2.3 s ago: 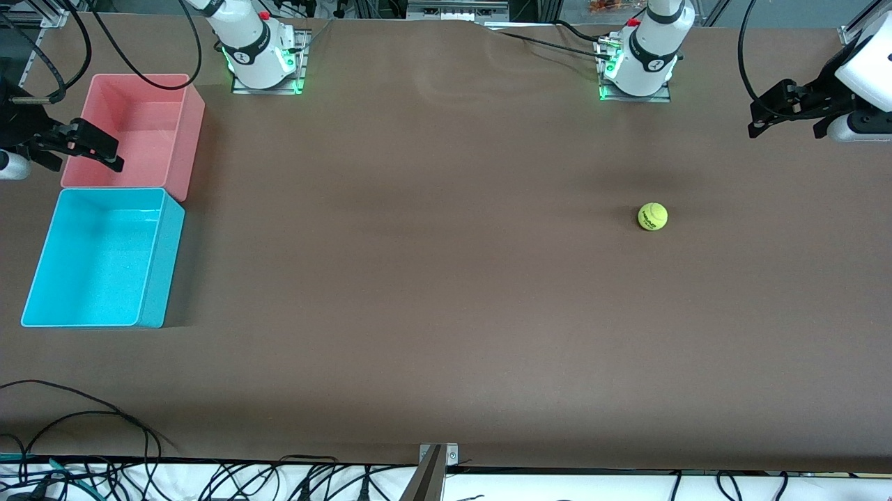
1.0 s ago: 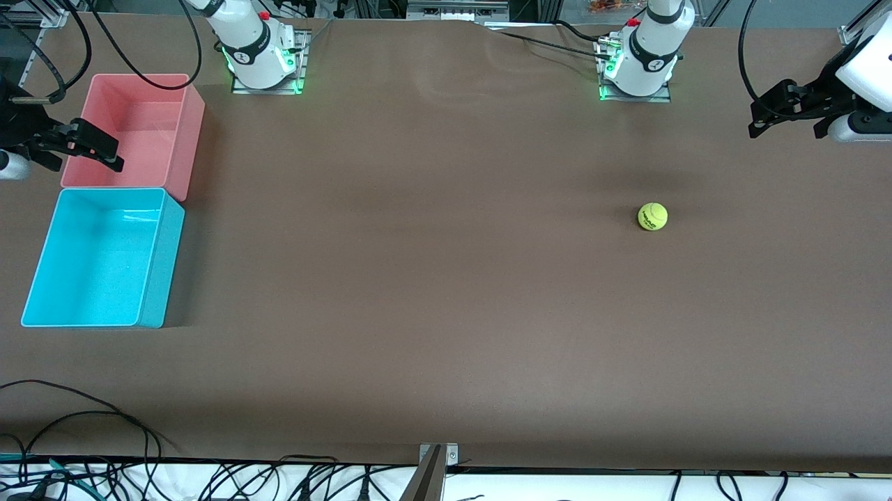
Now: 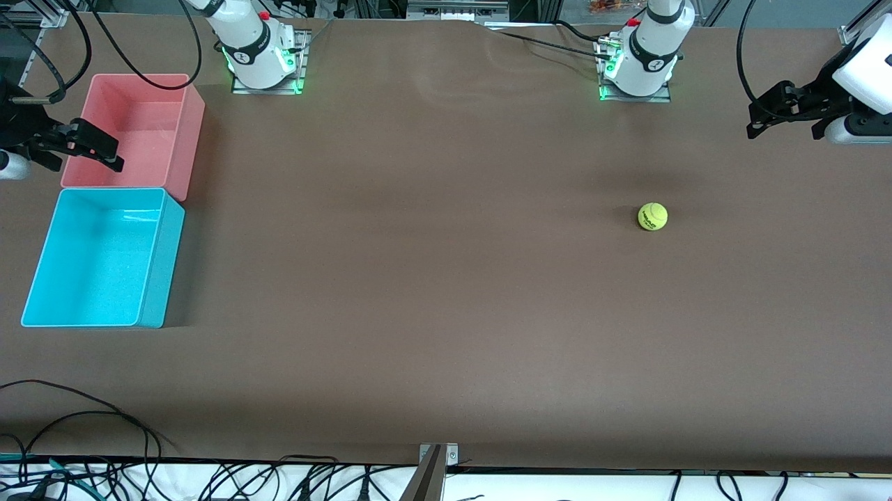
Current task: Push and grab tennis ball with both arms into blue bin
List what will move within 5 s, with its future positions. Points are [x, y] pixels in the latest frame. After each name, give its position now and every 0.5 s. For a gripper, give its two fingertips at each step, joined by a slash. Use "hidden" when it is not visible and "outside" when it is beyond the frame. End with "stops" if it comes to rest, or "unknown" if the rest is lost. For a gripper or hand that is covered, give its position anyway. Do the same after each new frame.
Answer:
robot's left gripper: [752, 132]/[811, 132] [751, 134]/[810, 134] [742, 144]/[798, 144] [730, 164]/[784, 163] [718, 178]/[769, 178] [708, 196]/[756, 195] [693, 206]/[738, 206] [683, 208]/[726, 207] [677, 210]/[719, 210] [681, 208]/[707, 213] [693, 206]/[693, 206]

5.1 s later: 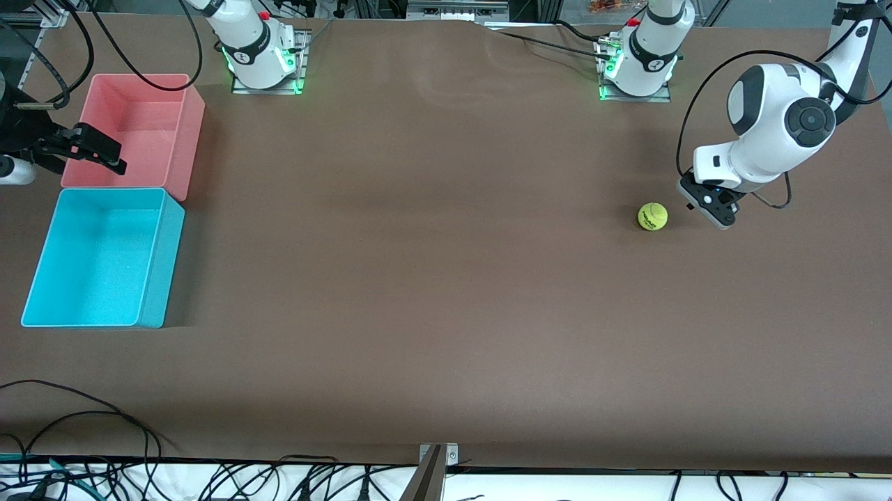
yellow tennis ball: [652, 217] [652, 217] [652, 217] [652, 217] [652, 217] [652, 217] [579, 232] [486, 252] [400, 273] [331, 288] [274, 302]
robot's left gripper: [692, 205]/[692, 205] [690, 203]/[691, 203] [687, 207]/[687, 207] [679, 212]/[679, 212] [677, 216]/[677, 216] [672, 216]/[672, 216] [590, 213]/[590, 213] [589, 217]/[589, 217] [613, 217]/[616, 224] [629, 207]/[642, 238] [638, 207]/[654, 241]
robot's right gripper: [65, 169]/[121, 169] [65, 169]/[121, 169] [65, 169]/[121, 169] [65, 169]/[121, 169] [65, 169]/[121, 169] [65, 169]/[122, 169] [65, 169]/[122, 170] [67, 170]/[123, 170] [104, 207]/[154, 207] [148, 257]/[193, 252] [178, 305]/[220, 292]

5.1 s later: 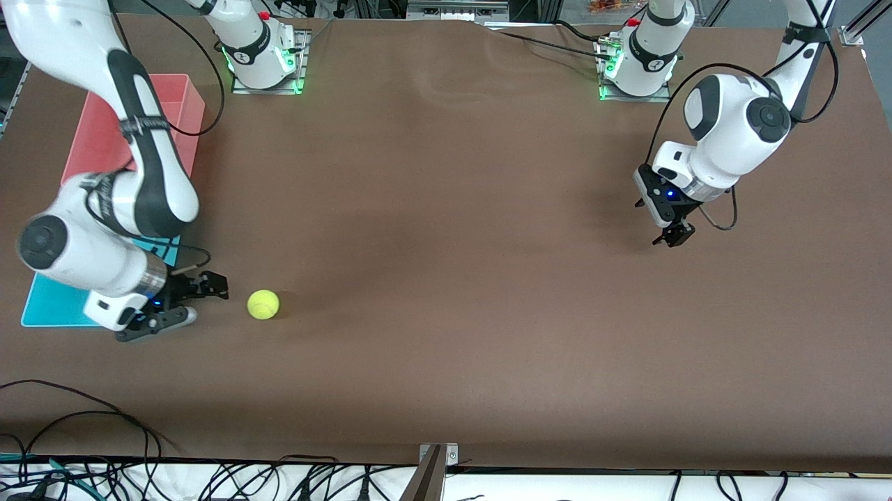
yellow tennis ball: [263, 305] [227, 312] [216, 315] [215, 315] [208, 315] [199, 315] [147, 281] [107, 243] [116, 217] [131, 213] [140, 216]
robot's left gripper: [641, 207]/[657, 242] [681, 209]/[706, 242] [694, 208]/[722, 243] [714, 201]/[745, 236] [722, 190]/[757, 226] [735, 162]/[779, 193] [748, 139]/[799, 165] [749, 126]/[809, 139] [717, 133]/[775, 129] [755, 142]/[813, 143] [750, 142]/[808, 144]
robot's right gripper: [185, 309]/[225, 295] [202, 330]/[239, 316] [203, 330]/[240, 317] [198, 321]/[233, 309] [206, 320]/[231, 312] [195, 322]/[220, 313] [136, 288]/[164, 281] [98, 244]/[128, 241] [112, 218]/[139, 216] [125, 216]/[150, 215] [122, 216]/[158, 216]

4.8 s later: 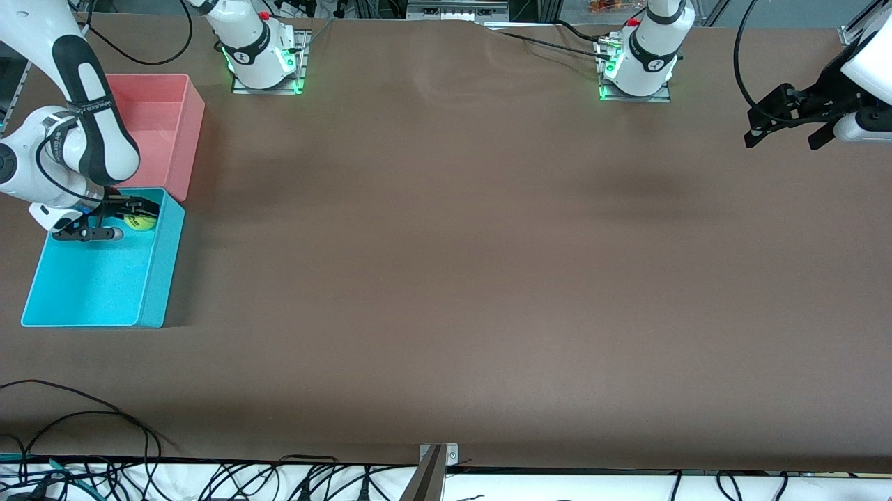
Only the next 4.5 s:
robot's left gripper: [749, 141]/[808, 143] [749, 142]/[807, 144] [747, 142]/[805, 145] [744, 142]/[803, 145] [739, 141]/[798, 144] [729, 139]/[788, 144] stops
robot's right gripper: [125, 216]/[156, 216] [117, 219]/[153, 219] [70, 216]/[110, 214] outside/[48, 192] outside/[52, 184] [32, 186]/[85, 192] [51, 175]/[100, 186] [54, 175]/[104, 184] [51, 171]/[103, 178] unknown

